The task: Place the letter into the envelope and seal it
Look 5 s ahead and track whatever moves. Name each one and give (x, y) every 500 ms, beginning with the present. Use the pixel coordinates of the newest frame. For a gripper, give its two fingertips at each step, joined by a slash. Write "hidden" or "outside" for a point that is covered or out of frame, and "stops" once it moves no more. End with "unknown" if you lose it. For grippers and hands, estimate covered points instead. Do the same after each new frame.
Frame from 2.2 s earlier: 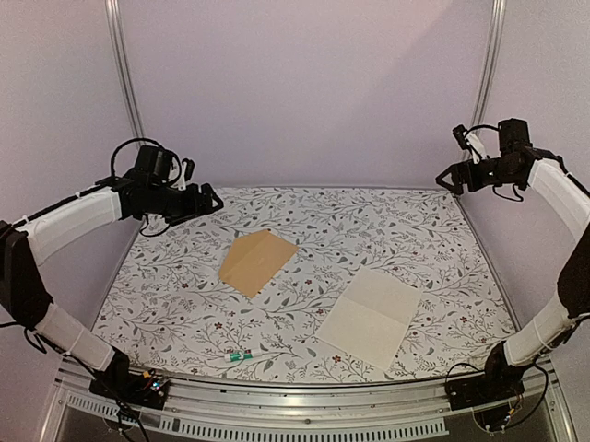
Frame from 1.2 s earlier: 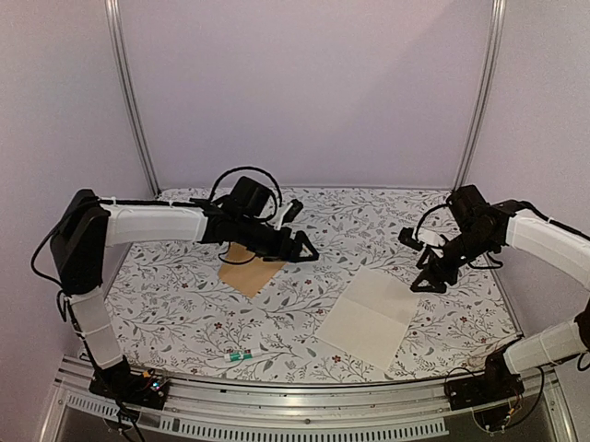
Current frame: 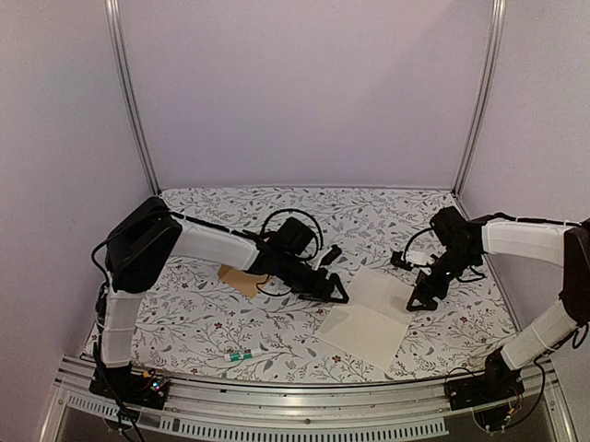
cream paper letter: (369, 318) (370, 319) (372, 320) (368, 303) (365, 283) (362, 263) (363, 257) (363, 255) (364, 253) (363, 255) (367, 253)
robot's left gripper: (330, 301)/(347, 302) (338, 307)/(350, 306) (341, 314)/(343, 313) (343, 292)/(343, 292) (338, 239)/(338, 239) (344, 239)/(344, 239) (347, 228)/(347, 228) (335, 212)/(351, 226) (312, 183)/(328, 199) (352, 225)/(361, 244) (365, 231)/(368, 238)
robot's right gripper: (410, 308)/(419, 284) (410, 322)/(418, 297) (408, 319)/(416, 295) (403, 287)/(410, 261) (396, 247)/(397, 219) (384, 252)/(383, 225) (382, 251)/(381, 244) (382, 241)/(382, 241) (376, 239)/(376, 239) (369, 235)/(369, 235) (370, 236)/(370, 236)

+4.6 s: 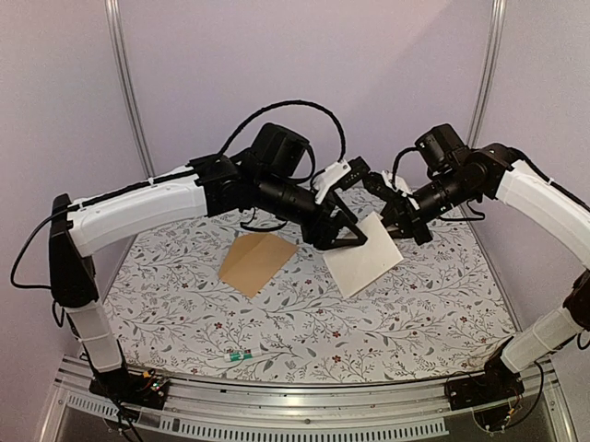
cream paper letter: (362, 255) (368, 252) (360, 240) (357, 203) (366, 173) (370, 172) (381, 179) (396, 221) (403, 237) stops
brown envelope: (256, 262) (256, 262) (256, 262) (256, 262) (256, 262) (256, 262) (256, 262) (256, 262) (256, 262) (257, 262) (270, 258)
robot's left gripper: (357, 225)/(365, 243) (365, 232)/(367, 236) (357, 235)/(357, 235) (344, 180)/(344, 180) (348, 155)/(348, 155) (349, 156)/(349, 156) (306, 170)/(320, 169) (226, 212)/(241, 210) (223, 248)/(237, 246) (236, 249)/(241, 248) (252, 239)/(252, 239)
robot's right gripper: (369, 236)/(369, 236) (370, 235)/(370, 235) (382, 223)/(381, 215) (401, 191)/(402, 172) (388, 177)/(381, 167) (381, 169)/(380, 168) (392, 177)/(392, 177) (408, 225)/(408, 225) (413, 234)/(413, 234) (413, 235)/(413, 235) (416, 231)/(416, 231)

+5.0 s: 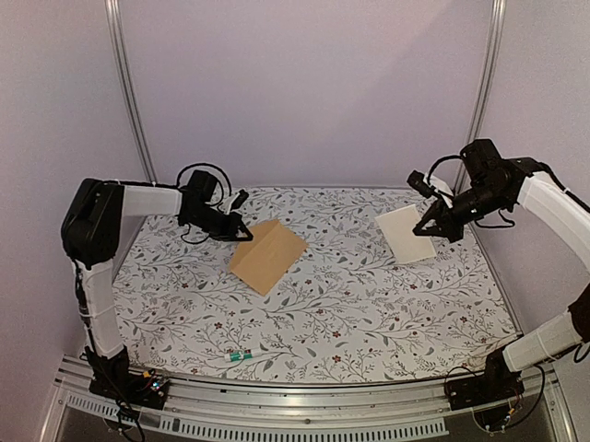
cream paper letter: (406, 234) (409, 222) (410, 229) (408, 236) (403, 242) (396, 247) (388, 254) (378, 271) (369, 292) (364, 304) (361, 308)
brown envelope: (266, 256) (326, 284) (339, 334) (338, 343) (338, 343) (338, 343) (338, 343) (341, 341) (348, 335) stops
robot's left gripper: (252, 239)/(252, 239) (314, 261)/(314, 261) (332, 306)/(333, 306) (320, 309)/(327, 313) (319, 310)/(326, 312) (321, 312)/(326, 314) (323, 316)/(326, 317) (327, 318)/(327, 318) (338, 306)/(338, 306) (341, 310)/(341, 310) (341, 313)/(341, 313)
robot's right gripper: (416, 231)/(416, 231) (420, 220)/(420, 220) (420, 226)/(420, 226) (421, 233)/(421, 233) (414, 240)/(414, 240) (404, 246)/(404, 246) (399, 251)/(399, 251) (389, 263)/(389, 263) (379, 296)/(379, 296) (371, 299)/(371, 299) (366, 298)/(366, 298)

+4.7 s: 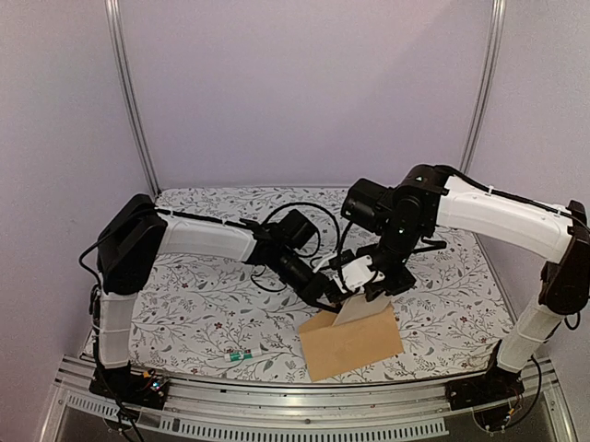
cream paper letter: (362, 307) (360, 309) (357, 312) (355, 314) (355, 315) (355, 316) (356, 316) (354, 315) (357, 313) (356, 320) (356, 324)
robot's left gripper: (341, 312)/(341, 312) (341, 313)/(341, 313) (341, 313)/(341, 313) (342, 311)/(342, 311) (343, 310)/(343, 310) (344, 309)/(344, 309) (345, 305)/(345, 305) (344, 304)/(344, 304) stops
robot's right gripper: (369, 298)/(369, 298) (363, 298)/(363, 298) (362, 304)/(362, 304) (355, 304)/(355, 304) (355, 303)/(355, 303) (355, 306)/(355, 306) (358, 309)/(356, 305) (359, 303)/(359, 303) (361, 299)/(361, 299) (359, 311)/(359, 311) (357, 316)/(357, 316)

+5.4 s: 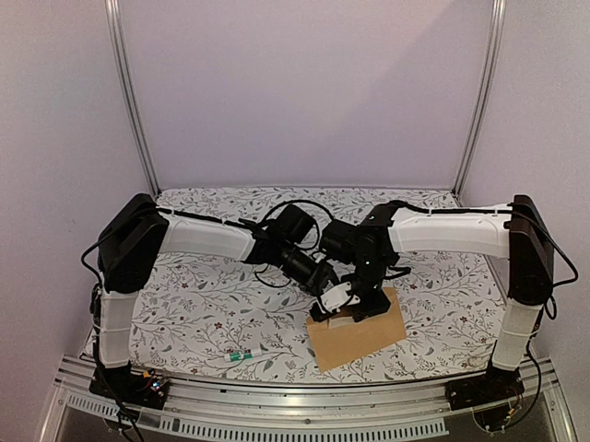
cream paper letter: (356, 327) (357, 328) (359, 332) (360, 335) (359, 335) (359, 336) (354, 333) (332, 304) (320, 286) stops
brown envelope: (355, 328) (355, 328) (358, 334) (359, 335) (360, 335) (359, 335) (354, 330) (331, 303) (318, 285) stops
robot's left gripper: (347, 300)/(347, 300) (346, 298)/(346, 298) (343, 309)/(343, 309) (345, 310)/(345, 310) (345, 312)/(345, 312) (343, 310)/(343, 310) (342, 309)/(342, 309) (310, 277)/(310, 277) (293, 275)/(296, 273) (259, 253)/(292, 247) (252, 268)/(271, 277)
robot's right gripper: (358, 319)/(358, 319) (362, 319)/(357, 308) (361, 332)/(353, 310) (356, 346)/(348, 325) (352, 342)/(345, 320) (353, 346)/(344, 325) (351, 340)/(342, 319) (351, 279)/(349, 253) (360, 258)/(363, 235) (356, 244)/(365, 211) (364, 232)/(369, 212)

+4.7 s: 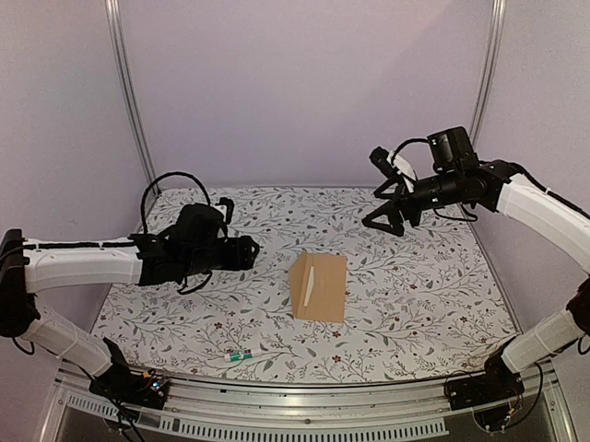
green and white glue stick: (243, 355) (243, 355) (243, 355) (243, 355) hidden hidden (331, 277) (349, 261) (353, 256) (355, 253) (355, 251)
robot's left gripper: (232, 248)/(259, 248) (256, 313)/(272, 328) (242, 348)/(254, 366) (237, 354)/(244, 364) (236, 358)/(241, 366) (265, 342)/(268, 348) (316, 291)/(320, 296) (349, 264)/(353, 269) (350, 263)/(353, 266) (352, 259)/(356, 262) (353, 255)/(356, 259)
robot's right gripper: (364, 222)/(375, 196) (365, 242)/(369, 224) (368, 249)/(370, 232) (367, 251)/(369, 234) (366, 251)/(368, 236) (368, 251)/(371, 236) (384, 214)/(387, 202) (376, 217)/(375, 209) (367, 229)/(363, 221) (364, 233)/(361, 227) (362, 237)/(360, 234)

